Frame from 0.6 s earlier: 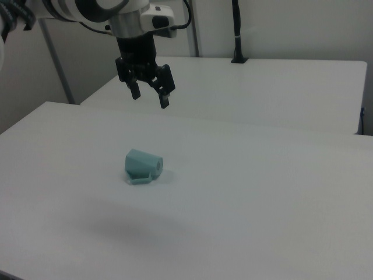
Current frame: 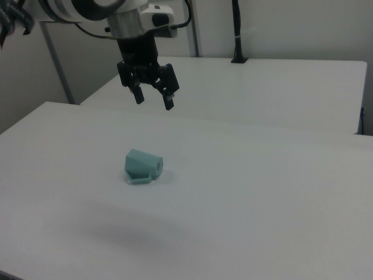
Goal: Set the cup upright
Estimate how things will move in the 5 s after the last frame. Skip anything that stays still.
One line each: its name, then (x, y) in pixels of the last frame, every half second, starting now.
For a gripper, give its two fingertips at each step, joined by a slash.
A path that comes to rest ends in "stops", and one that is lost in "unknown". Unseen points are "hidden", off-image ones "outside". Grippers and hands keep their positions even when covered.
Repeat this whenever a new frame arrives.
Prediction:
gripper: (169, 107)/(143, 102) (169, 108)/(142, 103) (166, 108)/(140, 102) (144, 101)/(122, 101) (118, 104)/(106, 115) (111, 117)/(103, 134) (116, 136)/(109, 152) (122, 140)/(116, 157) (136, 143)/(130, 159) (142, 153)/(140, 158) (145, 153)/(144, 155)

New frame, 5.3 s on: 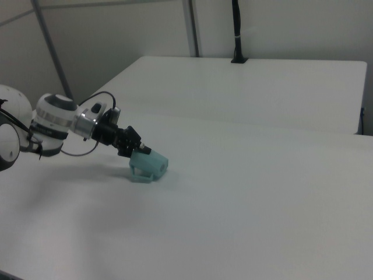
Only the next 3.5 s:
teal mug: (148, 164) (146, 150) (138, 143) (141, 158) (151, 177) (154, 187) stops
gripper: (148, 152)/(148, 154) (146, 133)/(145, 133) (147, 132)/(146, 132) (154, 152)/(153, 151) (163, 176)/(162, 175) (167, 185)/(166, 184) (171, 187)/(162, 180) (169, 164)/(148, 151)

